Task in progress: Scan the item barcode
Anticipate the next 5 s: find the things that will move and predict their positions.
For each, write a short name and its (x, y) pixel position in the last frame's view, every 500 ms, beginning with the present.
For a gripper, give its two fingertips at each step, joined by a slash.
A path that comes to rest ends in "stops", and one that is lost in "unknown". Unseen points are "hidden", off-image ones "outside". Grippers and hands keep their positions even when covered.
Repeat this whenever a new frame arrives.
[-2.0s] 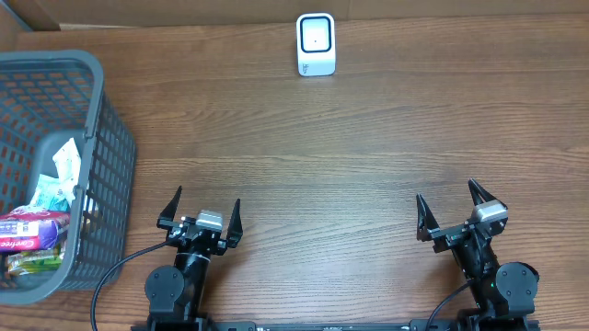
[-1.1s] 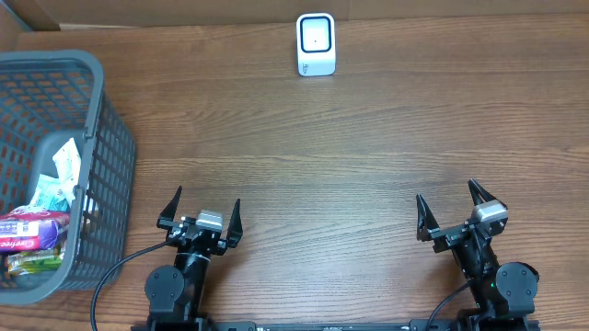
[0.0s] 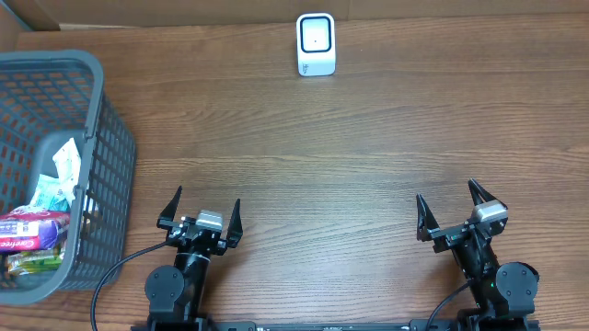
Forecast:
robot's left gripper: (184, 189)/(233, 200) (184, 189)/(233, 200) (184, 189)/(233, 200) (184, 189)/(233, 200) (184, 189)/(233, 200) (182, 187)/(232, 197) (164, 182)/(220, 190) (138, 137)/(203, 142) (158, 110)/(215, 112) (59, 175)/(101, 133) (2, 262)/(18, 208)
robot's right gripper: (419, 195)/(467, 181) (419, 195)/(467, 181) (419, 195)/(467, 181) (419, 195)/(467, 181) (420, 194)/(469, 180) (411, 200)/(458, 179) (417, 194)/(468, 164) (425, 143)/(478, 110) (413, 118)/(459, 99) (410, 120)/(454, 104) (410, 120)/(454, 104)

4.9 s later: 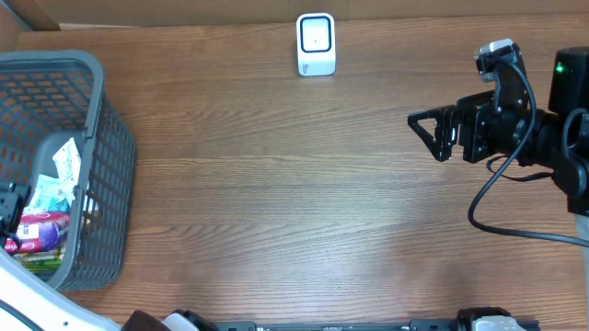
purple and pink Carefree pack: (34, 232) (34, 232) (36, 231) (39, 228) (41, 126) (135, 114) (234, 146) (272, 154) (297, 153) (318, 148) (318, 148)
robot's left gripper: (0, 258)/(18, 203) (15, 256)/(29, 207) (31, 267)/(43, 225) (38, 235)/(38, 234) outside (137, 101)/(138, 101) (226, 166)/(226, 166) (280, 161)/(309, 159) (283, 129)/(311, 124) (228, 94)/(253, 84) (14, 175)/(42, 134)

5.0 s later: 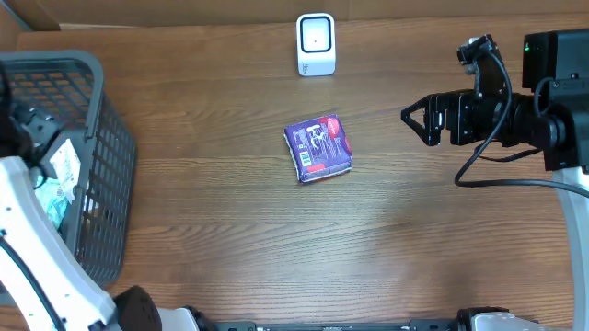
white tube with gold cap: (74, 177) (74, 177) (74, 177) (75, 177) (33, 123) (117, 68) (222, 126) (248, 163) (254, 179) stops
robot's left gripper: (14, 175)/(42, 134) (37, 199)/(63, 166) (73, 210)/(99, 186) (92, 205)/(98, 199) (38, 153)/(45, 147) (119, 85)/(127, 82) (239, 149)/(244, 148) (257, 188)/(264, 186) (255, 181)/(274, 176) (122, 107)/(150, 90) outside/(11, 173)

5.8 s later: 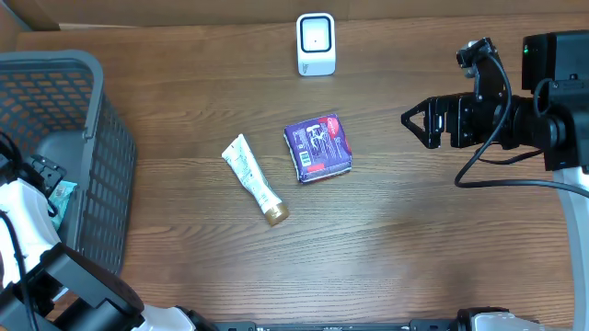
teal wipes packet: (46, 208) (46, 208) hidden (60, 197) (82, 174) (79, 179) (79, 182) (80, 182) (38, 136) (77, 79) (223, 109)
robot's left gripper: (22, 209)/(46, 176) (45, 215)/(69, 188) (55, 202)/(56, 201) (67, 194)/(67, 193) (57, 162)/(57, 162) (63, 169)/(94, 149) (74, 175)/(108, 162) (86, 175)/(92, 173) (29, 124)/(36, 119) (55, 59)/(62, 55) (242, 87)/(248, 86)

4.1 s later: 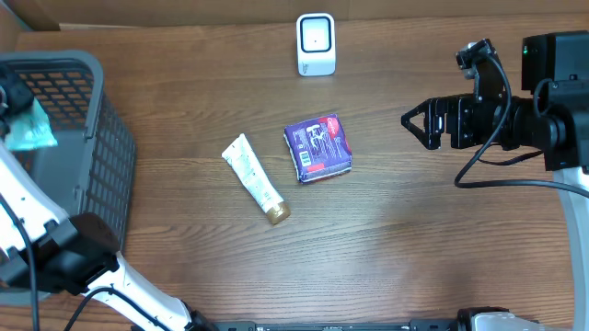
teal wipes packet: (28, 124) (89, 68) (256, 119) (335, 155) (382, 181) (388, 179) stops
robot's left gripper: (20, 106)/(26, 101) (90, 49)/(97, 45) (272, 99)/(278, 99) (349, 147)/(354, 146) (373, 160)/(396, 161) (314, 122)/(341, 122) (121, 127)/(152, 108) (31, 197)/(48, 168) (51, 255)/(65, 223) (41, 278)/(60, 235) (53, 272)/(67, 246)
robot's right gripper: (403, 121)/(445, 112) (403, 121)/(445, 113) (403, 121)/(445, 113) (418, 92)/(462, 89) (443, 76)/(486, 82) (442, 79)/(485, 85) (442, 80)/(485, 86) (441, 86)/(483, 94) (440, 90)/(483, 98) (441, 94)/(484, 104) (442, 95)/(485, 105)

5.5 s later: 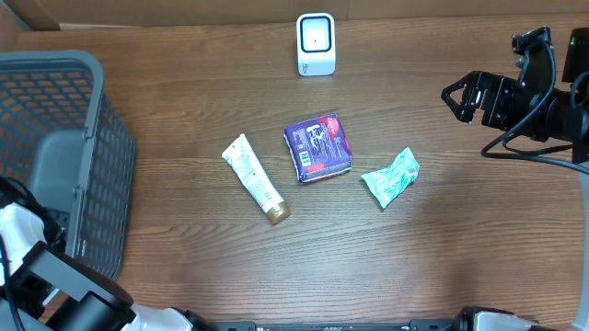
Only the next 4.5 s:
green and yellow snack packet: hidden (35, 172) (90, 99) (252, 100) (357, 137) (374, 162) stops
robot's left gripper: (64, 250)/(65, 247) (28, 181)/(29, 178) (85, 104)/(86, 103) (268, 113)/(269, 113) (367, 154)/(368, 154) (362, 163)/(378, 165) (327, 100)/(346, 97) (225, 87)/(243, 86) (188, 110)/(211, 108) (177, 121)/(207, 115)
robot's right gripper: (443, 95)/(487, 105) (443, 95)/(487, 105) (443, 95)/(487, 105) (443, 94)/(487, 104) (443, 95)/(487, 104) (443, 95)/(487, 104) (446, 103)/(478, 113) (424, 118)/(431, 121) (401, 129)/(401, 129) (395, 150)/(395, 150)

